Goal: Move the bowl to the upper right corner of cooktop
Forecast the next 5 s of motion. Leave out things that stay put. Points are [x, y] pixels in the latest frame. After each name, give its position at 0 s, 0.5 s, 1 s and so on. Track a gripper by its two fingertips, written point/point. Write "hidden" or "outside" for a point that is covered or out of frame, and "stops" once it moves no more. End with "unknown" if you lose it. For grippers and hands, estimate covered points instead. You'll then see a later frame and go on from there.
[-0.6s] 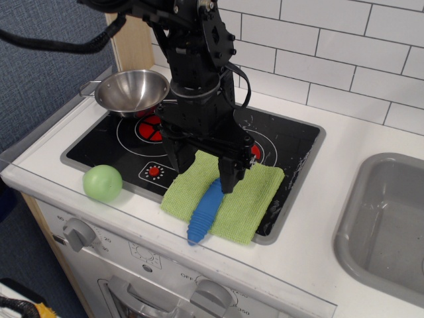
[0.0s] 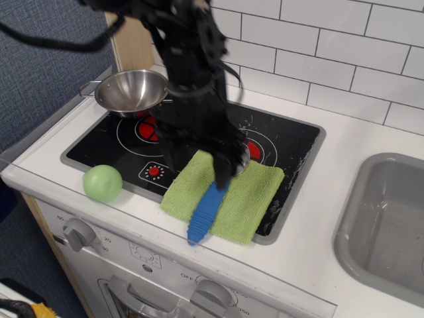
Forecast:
silver metal bowl: [131, 93] [131, 93] [131, 93] [131, 93] [146, 89] [165, 85] [184, 81] [211, 89] [242, 107] [266, 121] [265, 123]
black robot gripper: [175, 170]/[222, 188] [163, 152]/[203, 169] [150, 134]/[184, 150] [138, 116]/[165, 131] [155, 101]/[176, 113] [179, 86]/[195, 96] [204, 71]/[213, 78] [233, 82]/[241, 89] [266, 109]/[274, 118] [291, 133]/[300, 143] [277, 133]/[299, 147]

